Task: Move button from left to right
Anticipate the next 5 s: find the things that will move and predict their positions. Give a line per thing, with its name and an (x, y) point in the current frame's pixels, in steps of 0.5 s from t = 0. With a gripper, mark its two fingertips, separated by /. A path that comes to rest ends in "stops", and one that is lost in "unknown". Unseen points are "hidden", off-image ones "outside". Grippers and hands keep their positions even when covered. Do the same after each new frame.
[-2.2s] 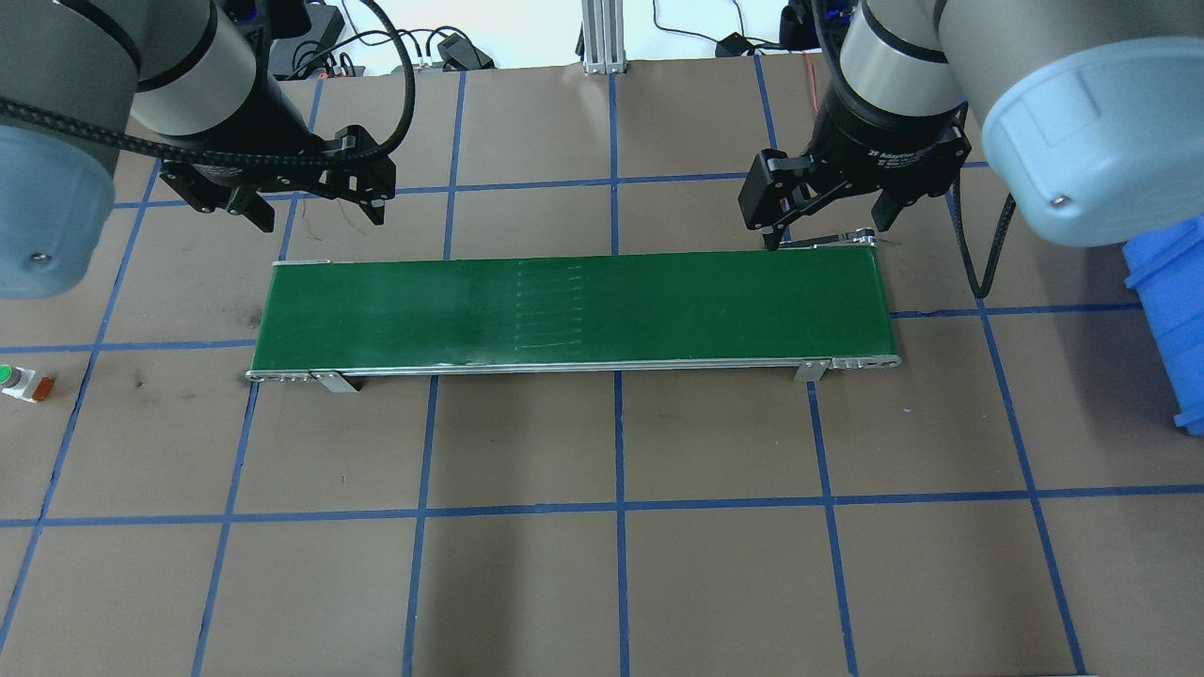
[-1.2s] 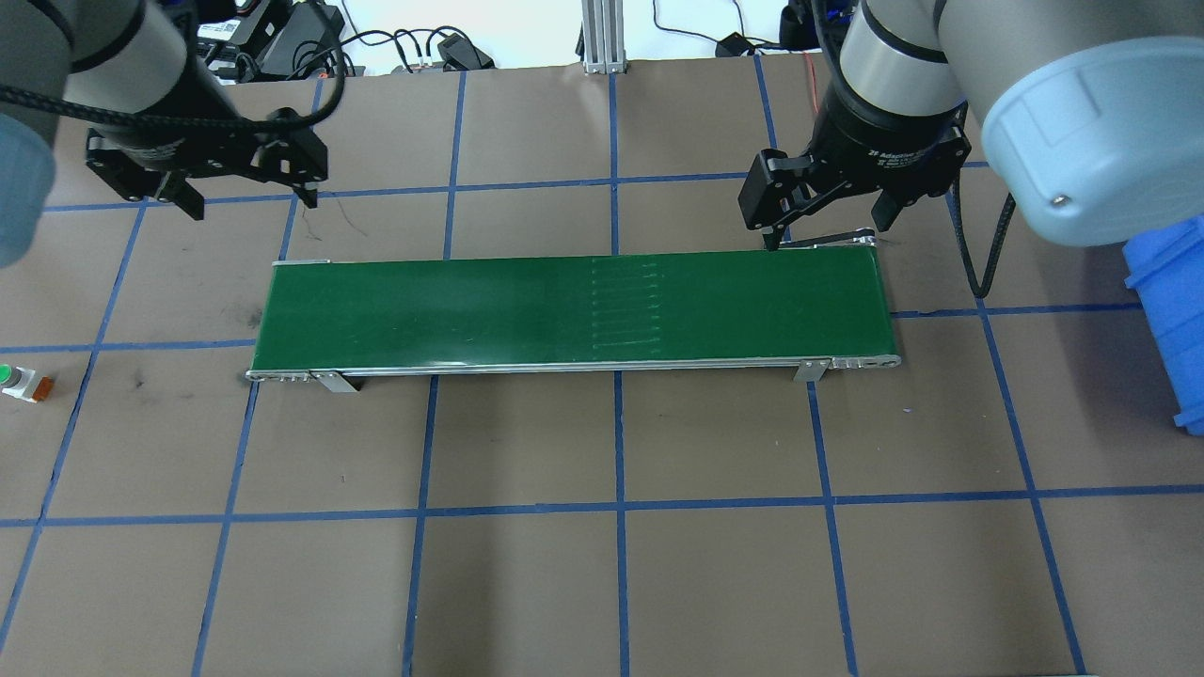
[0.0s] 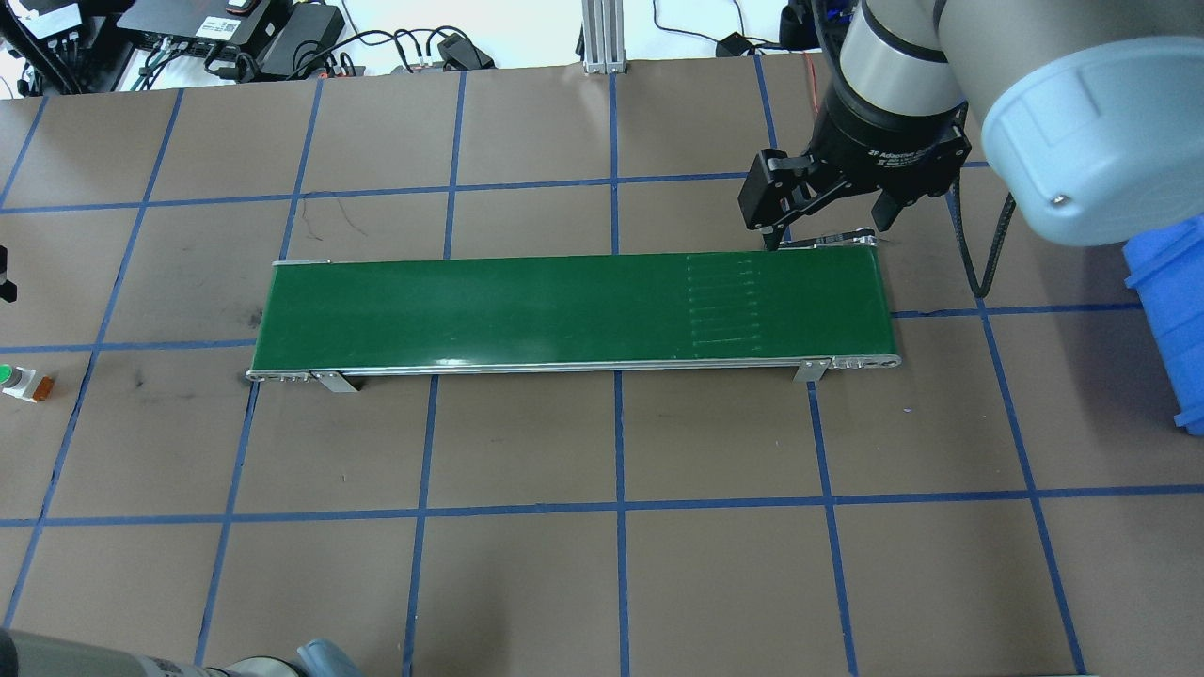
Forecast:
green-capped push button: (24, 384) (24, 384) (24, 384) (24, 384) (24, 384) (24, 384) (23, 384) (16, 380) (4, 355) (43, 298) (176, 263)
robot's left gripper: outside/(4, 293) outside/(9, 312) outside/(31, 334) outside/(26, 356) outside/(26, 362) outside/(20, 377) (0, 385)/(14, 389) (4, 387)/(5, 387) outside (9, 288)/(9, 288) (183, 261)/(183, 261)

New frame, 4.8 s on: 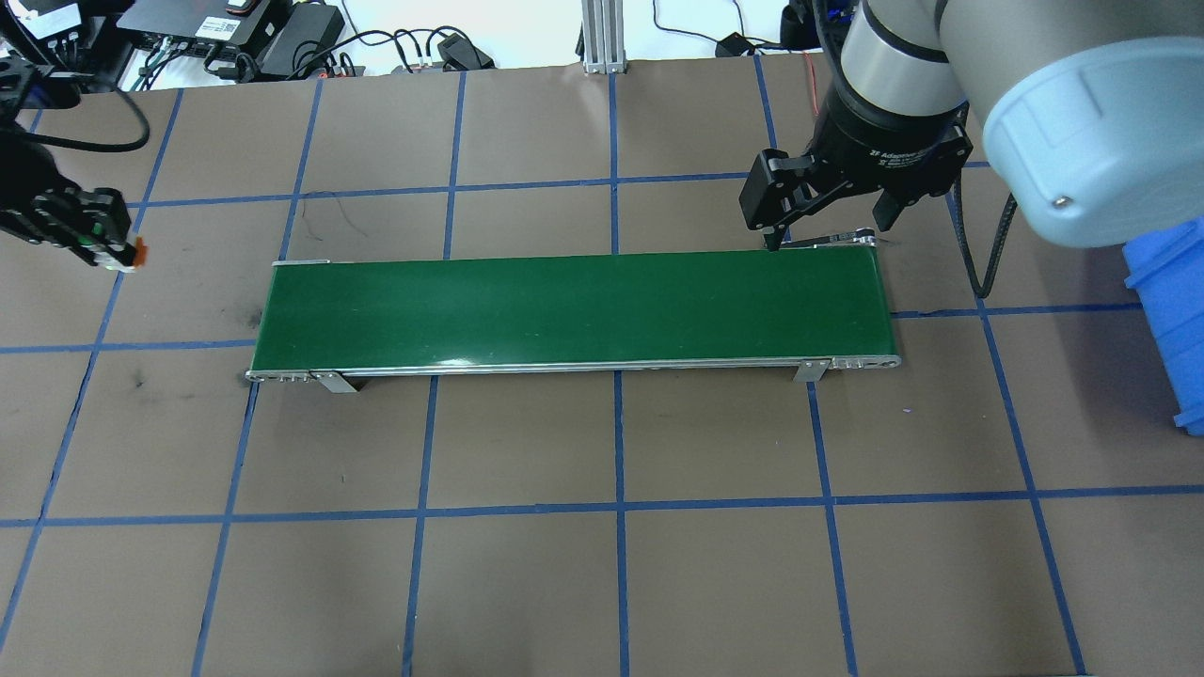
green-capped push button: (118, 252) (273, 281) (320, 322) (337, 333) (339, 322) (353, 310) (381, 299) (421, 297) (465, 297) (504, 296) (545, 293)
robot's left gripper: (113, 257)/(113, 257) (271, 285)/(271, 285) (321, 329)/(321, 329) (337, 341)/(337, 341) (334, 323)/(334, 323) (302, 315)/(371, 310) (350, 289)/(414, 277) (378, 272)/(446, 256) (320, 195)/(407, 183) (246, 137)/(354, 129) (233, 132)/(345, 125)
robot's right gripper: (773, 239)/(876, 222) (773, 239)/(876, 222) (773, 239)/(876, 222) (773, 239)/(876, 223) (773, 240)/(876, 223) (773, 240)/(876, 223) (773, 240)/(876, 223) (773, 240)/(876, 223) (776, 241)/(879, 224) (778, 256)/(877, 239) (776, 291)/(862, 281)

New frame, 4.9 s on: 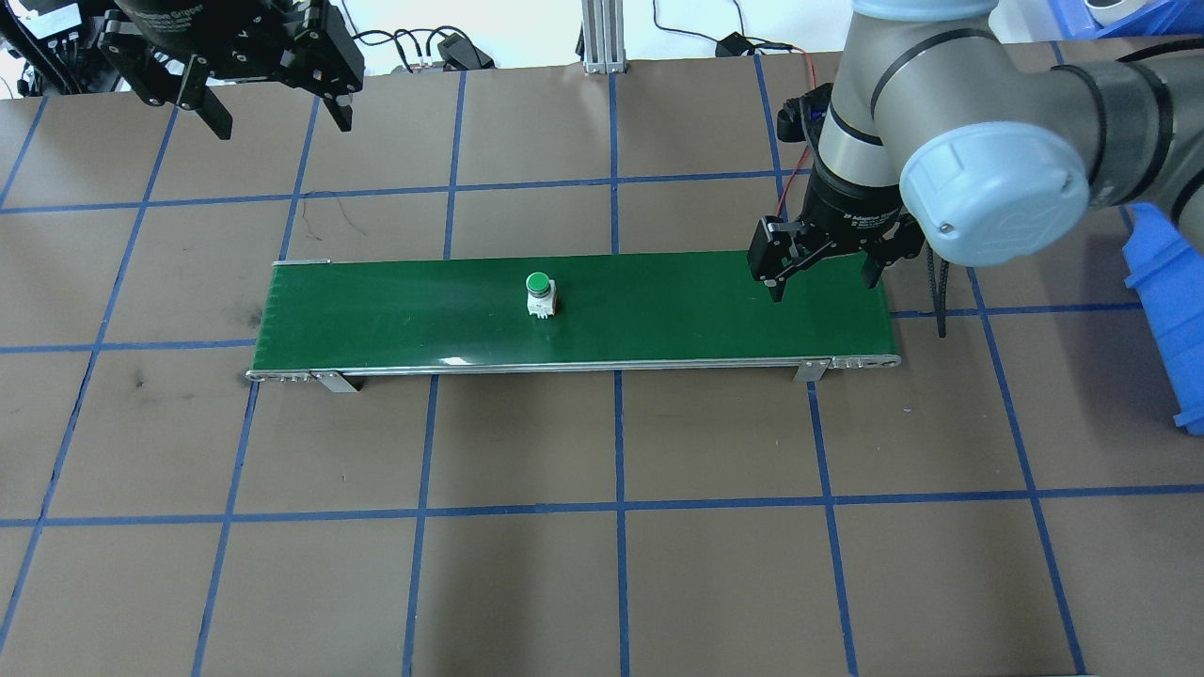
green-capped push button: (540, 293) (582, 293) (626, 292) (667, 291) (712, 290) (753, 288) (783, 288) (835, 236) (980, 190) (1148, 186) hidden
robot's left gripper: (233, 132)/(345, 125) (230, 130)/(343, 123) (234, 126)/(348, 120) (246, 129)/(358, 124) (252, 117)/(365, 113) stops
robot's right gripper: (776, 293)/(864, 282) (773, 279)/(849, 273) (768, 270)/(838, 276) (762, 266)/(832, 276) (727, 263)/(798, 280) (739, 271)/(775, 279) (776, 282)/(794, 284) (807, 236)/(826, 236) (965, 185)/(981, 183) (1167, 185)/(1180, 179) outside

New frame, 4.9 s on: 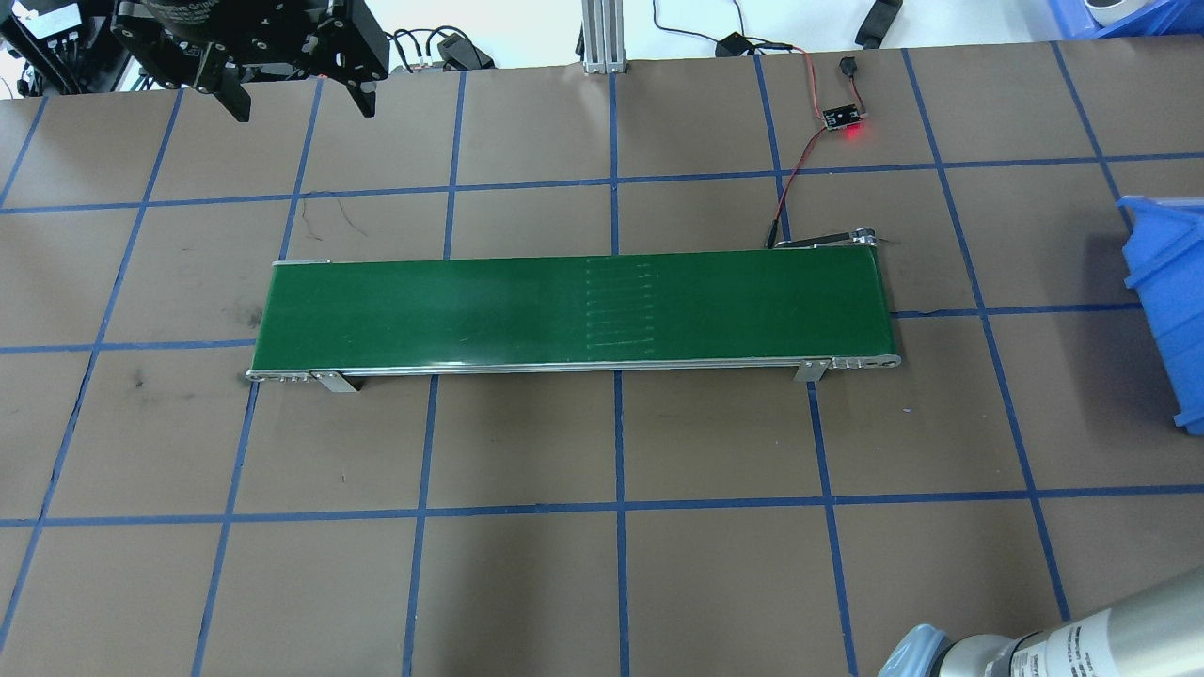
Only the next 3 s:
robot's left gripper: (253, 114)/(368, 110) (247, 116)/(364, 113) (247, 127)/(362, 126) (267, 160)/(377, 160) (264, 144)/(375, 144) (264, 148)/(379, 146) (280, 173)/(391, 169)
robot's right gripper: outside outside outside outside outside (1081, 192)/(1187, 170) (906, 209)/(1017, 203)

